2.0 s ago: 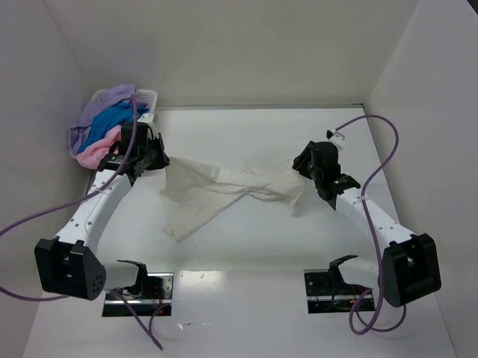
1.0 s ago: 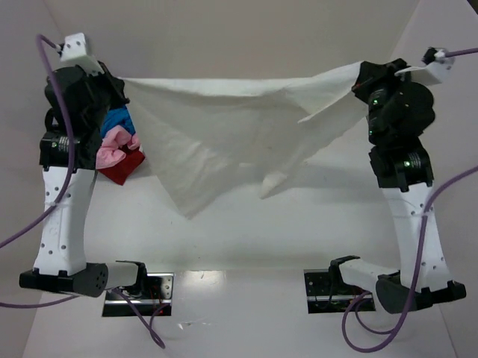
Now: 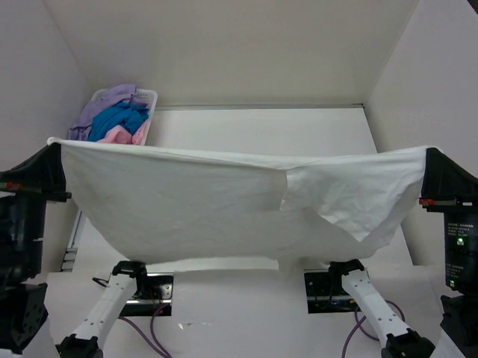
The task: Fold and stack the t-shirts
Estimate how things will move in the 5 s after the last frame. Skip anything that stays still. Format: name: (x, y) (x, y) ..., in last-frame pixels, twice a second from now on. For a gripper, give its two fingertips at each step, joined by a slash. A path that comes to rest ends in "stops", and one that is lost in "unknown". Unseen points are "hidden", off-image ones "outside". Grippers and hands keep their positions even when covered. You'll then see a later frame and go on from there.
white t-shirt: (240, 203) (240, 227) (250, 198) (254, 184) stops
robot's left gripper: (56, 138)/(56, 138) (144, 146)/(144, 146) (157, 136)/(157, 136) (163, 120)/(163, 120) (170, 121)/(170, 121) (172, 126)/(172, 126) (174, 127)/(174, 127) (175, 128)/(175, 128) stops
robot's right gripper: (433, 142)/(433, 142) (335, 145)/(335, 145) (329, 134)/(329, 134) (338, 117)/(338, 117) (332, 117)/(332, 117) (327, 118)/(327, 118) (320, 123)/(323, 124) (312, 129)/(321, 133) (308, 141)/(315, 144) (308, 142)/(315, 145) (312, 143)/(312, 143)

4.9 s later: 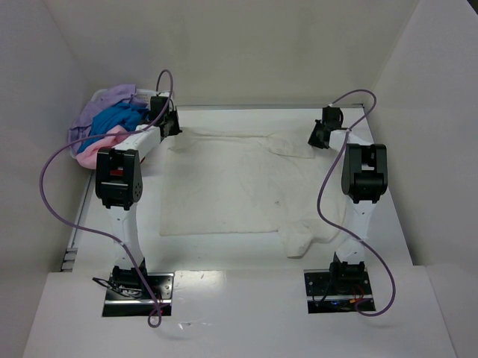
robot's left gripper: (177, 129)/(177, 129) (176, 127)/(176, 127) (167, 119)/(167, 119) (161, 126)/(161, 126) (161, 144)/(161, 144) (165, 147)/(165, 147) (168, 153)/(168, 153) (167, 167)/(169, 168) (165, 158)/(179, 158) (166, 167)/(176, 166) (171, 155)/(172, 155)
robot's right gripper: (312, 144)/(312, 144) (321, 119)/(321, 119) (331, 119)/(331, 119) (323, 136)/(323, 136) (320, 153)/(320, 153) (318, 169)/(318, 169) (322, 162)/(322, 162) (318, 171)/(318, 171) stops

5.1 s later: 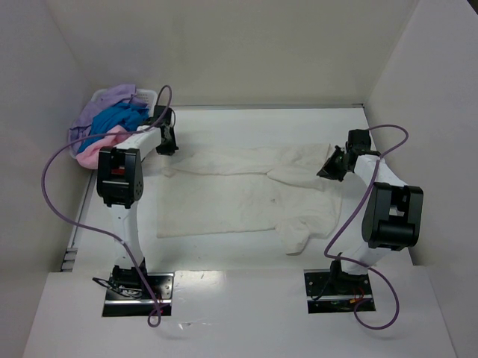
robot's left gripper: (170, 154)/(170, 154) (169, 151)/(172, 151) (193, 127)/(207, 128) (241, 160)/(253, 163) (244, 171)/(254, 173) (239, 167)/(250, 168) (236, 164)/(247, 165) stops
robot's right gripper: (319, 174)/(319, 174) (318, 173)/(330, 182) (311, 170)/(324, 181) (308, 178)/(313, 183) (303, 174)/(303, 174) (307, 173)/(307, 173) (307, 178)/(318, 190) (289, 186)/(302, 197) (293, 192)/(304, 201) (298, 187)/(304, 192) (305, 181)/(305, 181)

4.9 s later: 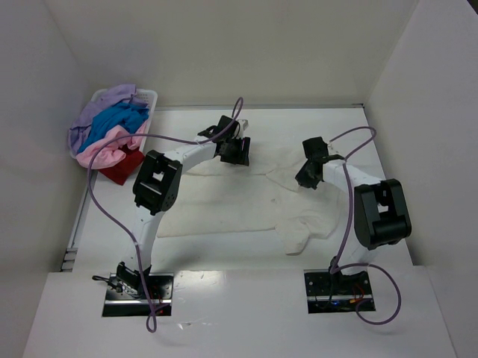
white t-shirt: (251, 192) (252, 191) (252, 191) (252, 191) (252, 190) (250, 185) (248, 177) (247, 175) (246, 175) (247, 175) (250, 173)
robot's left gripper: (235, 163)/(248, 165) (236, 162)/(249, 164) (230, 161)/(245, 164) (187, 152)/(207, 151) (189, 164)/(207, 162) (184, 157)/(202, 154) (186, 139)/(204, 137) (174, 136)/(196, 135) (161, 120)/(185, 118) (158, 130)/(183, 127) (159, 138)/(183, 136)
robot's right gripper: (302, 183)/(302, 183) (314, 182)/(315, 182) (312, 165)/(323, 175) (308, 162)/(308, 162) (305, 161)/(305, 161) (306, 153)/(306, 153) (316, 142)/(316, 142) (323, 133)/(323, 133) (324, 150)/(324, 150) (320, 156)/(320, 156) (319, 145)/(319, 145)

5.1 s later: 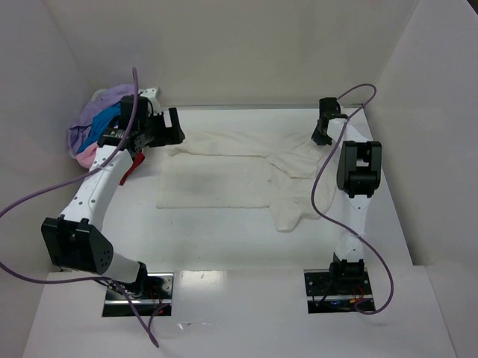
robot's left gripper: (159, 139)/(183, 136) (161, 164)/(184, 159) (154, 189)/(175, 179) (158, 192)/(177, 179) (152, 190)/(171, 176) (150, 191)/(167, 177) (148, 191)/(166, 177) (152, 196)/(168, 180) (152, 198)/(168, 183) (153, 204)/(169, 190) (158, 206)/(169, 198)
robot's right gripper: (319, 144)/(319, 144) (326, 143)/(331, 146) (323, 152)/(343, 167) (317, 178)/(335, 195) (309, 194)/(323, 212) (312, 207)/(322, 222) (314, 211)/(318, 218) (319, 205)/(319, 205) (326, 200)/(326, 200) stops

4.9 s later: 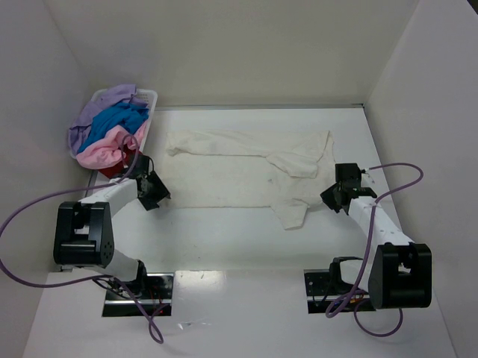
white t-shirt: (251, 172) (251, 171) (251, 165) (250, 160) (250, 156) (250, 154) stops
robot's left gripper: (158, 205)/(169, 197) (162, 203)/(164, 201) (160, 188)/(160, 188) (163, 159)/(163, 159) (165, 145)/(165, 145) (165, 148)/(165, 148) (164, 145)/(167, 144) (171, 128)/(190, 124) (209, 145)/(228, 145) (207, 162)/(225, 161) (208, 160)/(225, 159)
robot's right gripper: (325, 200)/(325, 200) (325, 200)/(325, 200) (326, 186)/(326, 186) (326, 162)/(326, 162) (323, 145)/(323, 145) (321, 141)/(321, 141) (318, 135)/(323, 140) (316, 130)/(328, 141) (302, 153)/(313, 162) (301, 149)/(302, 150) (293, 121)/(300, 129)

